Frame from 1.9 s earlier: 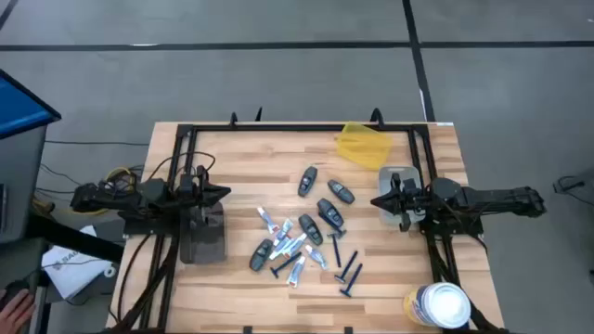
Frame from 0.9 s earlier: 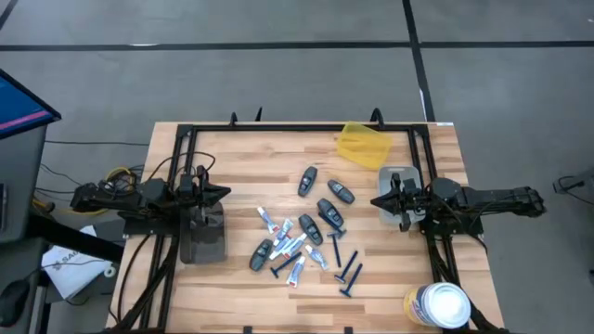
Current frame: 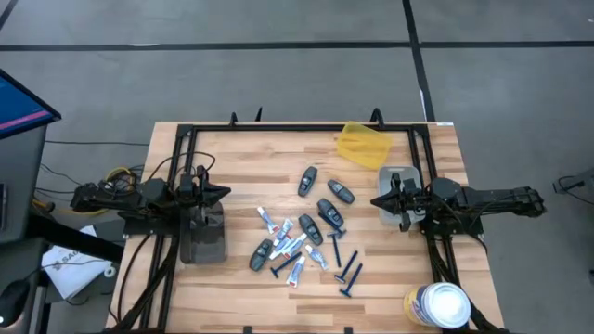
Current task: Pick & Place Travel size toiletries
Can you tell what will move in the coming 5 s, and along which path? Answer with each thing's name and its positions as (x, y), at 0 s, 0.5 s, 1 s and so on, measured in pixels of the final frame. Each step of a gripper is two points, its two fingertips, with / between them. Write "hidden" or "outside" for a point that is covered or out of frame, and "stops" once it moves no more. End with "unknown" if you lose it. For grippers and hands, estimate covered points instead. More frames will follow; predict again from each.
dark gray mini bottle: (341, 191) (341, 191) (341, 191) (341, 191) (341, 191) (341, 191) (341, 191) (341, 191) (343, 191) (375, 176) (391, 183)
robot's right gripper: (370, 202)/(370, 202) (370, 202)/(370, 202) (373, 196)/(373, 196) (383, 167)/(383, 167) (362, 164)/(362, 164) (341, 195)/(348, 182) (339, 201)/(350, 183) (341, 201)/(347, 189) (340, 197)/(345, 188) (359, 175)/(368, 169) (393, 184)/(405, 179)

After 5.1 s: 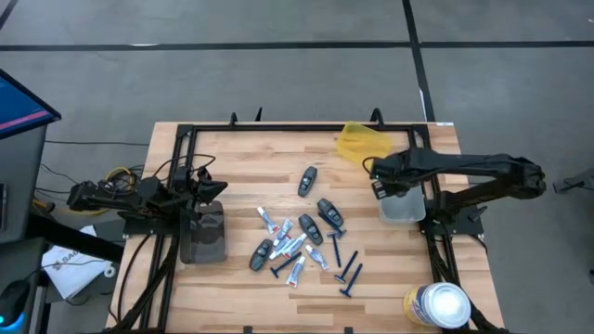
dark gray mini bottle: (330, 212) (330, 212) (330, 212) (330, 212) (330, 212) (330, 212) (330, 212) (330, 212) (331, 211) (334, 207) (351, 193)
robot's right gripper: (390, 189)/(401, 185) (382, 193)/(393, 191) (382, 193)/(393, 191) (381, 197)/(393, 194) (378, 193)/(393, 189) (349, 186)/(361, 176) (323, 208)/(330, 194) (319, 211)/(325, 197) (320, 215)/(326, 202) (322, 209)/(327, 201) (324, 190)/(330, 182)

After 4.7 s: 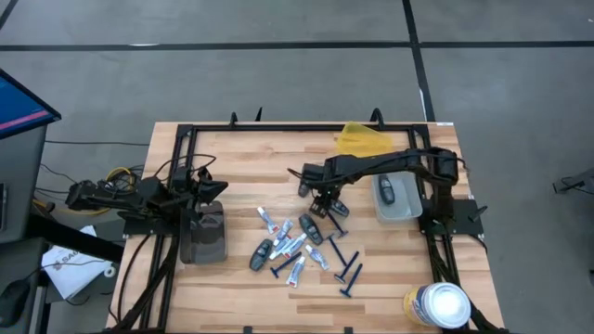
dark gray mini bottle: (335, 205) (362, 185) (388, 173) (404, 189) stops
robot's right gripper: (321, 205)/(326, 197) (340, 173)/(347, 166) (383, 163)/(392, 159) (391, 172)/(393, 171) (334, 168)/(343, 164) (304, 169)/(319, 163) (304, 168)/(320, 167) (302, 167)/(318, 168) (296, 183)/(311, 184) (299, 188)/(309, 188) (301, 182)/(311, 181)

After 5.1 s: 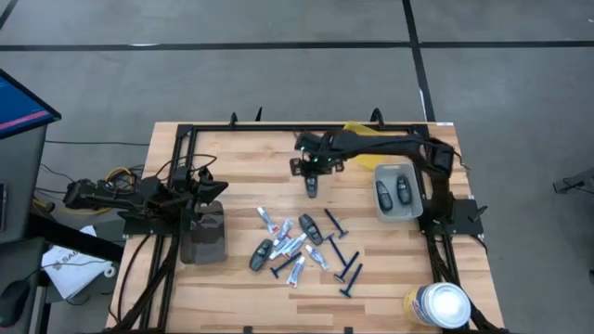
dark gray mini bottle: (311, 183) (360, 184) (394, 186) (396, 190) (396, 192) (394, 188) stops
robot's right gripper: (304, 175)/(314, 174) (355, 171)/(366, 169) (388, 179)/(400, 177) (389, 183)/(400, 181) (388, 186)/(401, 182) (382, 176)/(396, 172) (345, 167)/(357, 160) (302, 196)/(312, 185) (297, 223)/(312, 206) (295, 223)/(310, 207) (300, 226)/(312, 212)

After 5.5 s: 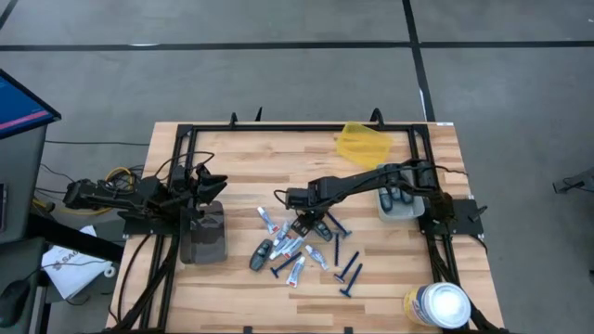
dark gray mini bottle: (319, 228) (312, 217) (305, 210) (305, 210) (305, 209) (305, 206) (319, 195) (362, 188) (397, 200) (401, 204) (401, 206)
robot's right gripper: (306, 224)/(312, 216) (298, 209)/(303, 203) (302, 197)/(303, 195) (301, 213)/(299, 194) (305, 223)/(302, 206) (303, 218)/(303, 207) (306, 200)/(307, 189) (357, 192)/(362, 182) (391, 200)/(395, 188) (399, 207)/(401, 196) (400, 211)/(402, 198)

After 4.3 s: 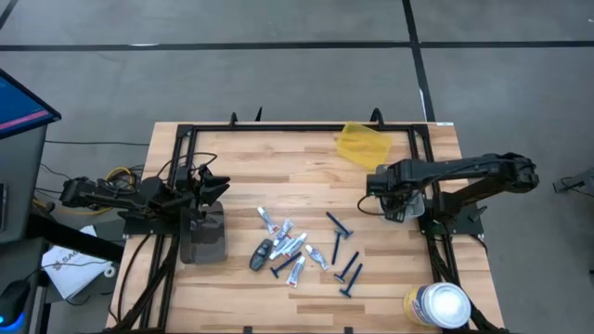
robot's left gripper: (230, 179)/(229, 185) (230, 179)/(229, 185) (230, 179)/(228, 185) (230, 180)/(228, 185) (246, 196)/(245, 204) (264, 240)/(266, 248) (267, 241)/(271, 247) (263, 244)/(269, 253) (262, 249)/(268, 258) (257, 255)/(263, 265) (257, 255)/(262, 264)
robot's right gripper: (396, 204)/(398, 193) (400, 210)/(402, 199) (400, 211)/(402, 199) (392, 210)/(396, 193) (364, 187)/(372, 169) (364, 191)/(370, 172) (365, 198)/(368, 177) stops

